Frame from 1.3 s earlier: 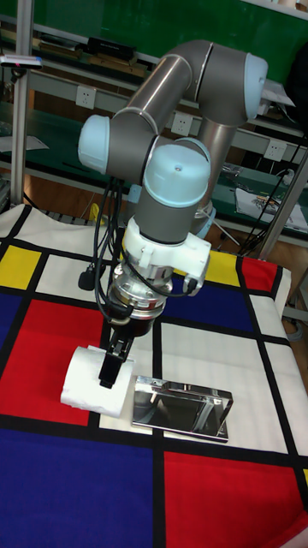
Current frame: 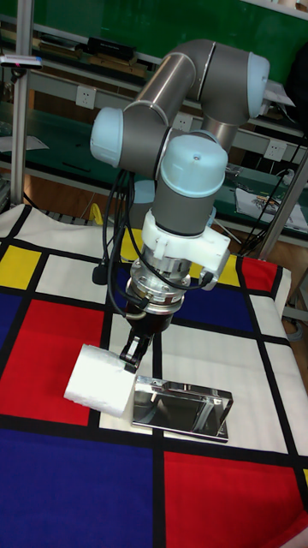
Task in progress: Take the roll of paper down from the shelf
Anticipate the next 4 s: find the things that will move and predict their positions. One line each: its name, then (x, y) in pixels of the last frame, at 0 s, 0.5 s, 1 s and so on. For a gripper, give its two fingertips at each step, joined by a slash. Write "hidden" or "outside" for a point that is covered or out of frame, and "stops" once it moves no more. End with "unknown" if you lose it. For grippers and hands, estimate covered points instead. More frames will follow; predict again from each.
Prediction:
black robot gripper: (129, 371)/(132, 366) (126, 377)/(131, 362) (123, 382)/(130, 358) (123, 384)/(131, 357) (124, 384)/(132, 358) (127, 378)/(135, 352) (131, 366)/(139, 341) (138, 356)/(145, 332) (155, 352)/(160, 331)

